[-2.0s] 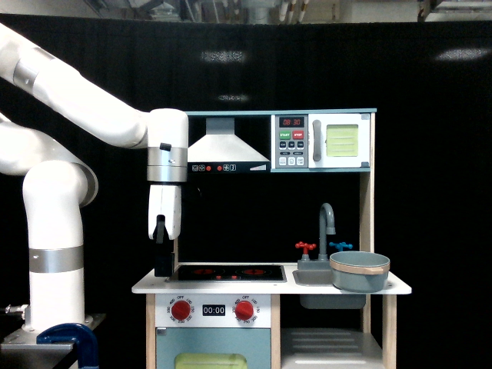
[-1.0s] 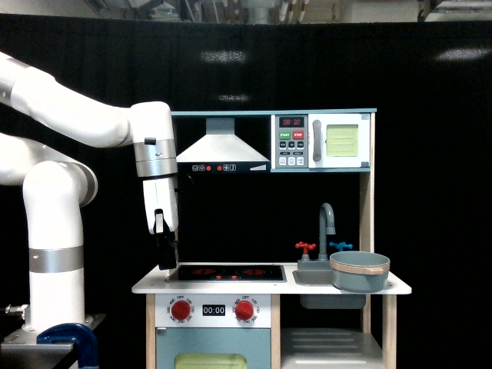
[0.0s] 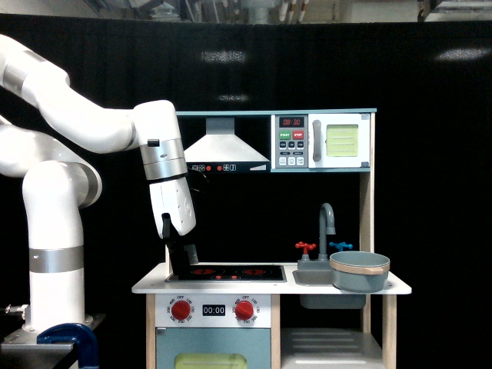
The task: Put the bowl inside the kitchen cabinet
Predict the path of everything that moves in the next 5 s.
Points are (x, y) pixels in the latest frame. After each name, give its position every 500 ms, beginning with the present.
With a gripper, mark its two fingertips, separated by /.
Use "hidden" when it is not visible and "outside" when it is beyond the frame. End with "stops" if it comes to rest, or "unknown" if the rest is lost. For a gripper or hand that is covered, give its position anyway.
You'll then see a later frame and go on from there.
gripper: (193, 260)/(179, 272) (258, 261)/(234, 279) (294, 253)/(270, 273) (307, 245)/(283, 266) (318, 235)/(296, 258) (323, 222)/(294, 246) (326, 221)/(295, 244) (325, 219)/(295, 240) (330, 230)/(305, 255) (337, 230)/(313, 255) (338, 226)/(317, 250)

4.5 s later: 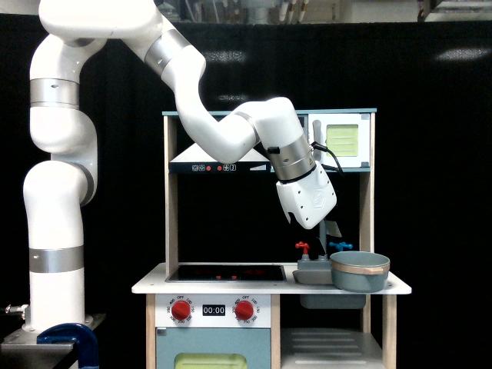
grey-green bowl with tan band: (360, 271) (360, 271) (360, 271) (360, 271) (360, 271) (360, 271) (356, 271) (354, 271) (347, 269) (324, 286) (304, 323)
gripper: (337, 230)/(313, 255) (338, 226)/(317, 250) (336, 227)/(316, 251) (332, 236)/(312, 260) (339, 242)/(320, 267) (343, 252)/(325, 277) (340, 269)/(337, 274) (342, 269)/(342, 269) (329, 270)/(329, 270) (305, 287)/(305, 287) (287, 323)/(287, 323)

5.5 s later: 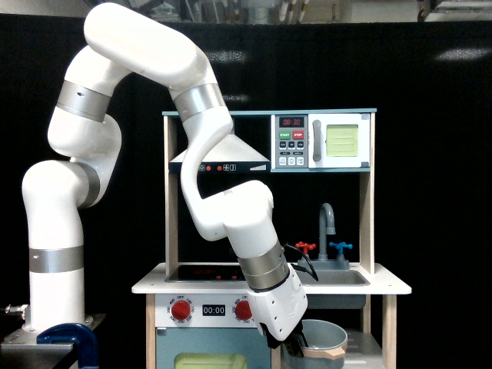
grey-green bowl with tan band: (314, 347) (328, 352) (332, 350) stops
gripper: (298, 350)/(298, 350) (314, 355)/(314, 355) (323, 354)/(323, 354) (323, 355)/(323, 355) (327, 338)/(311, 362) (327, 336)/(309, 366) (328, 339)/(309, 367) (330, 337)/(311, 367) (331, 323)/(312, 352) (320, 315)/(300, 344) (293, 285)/(270, 315)

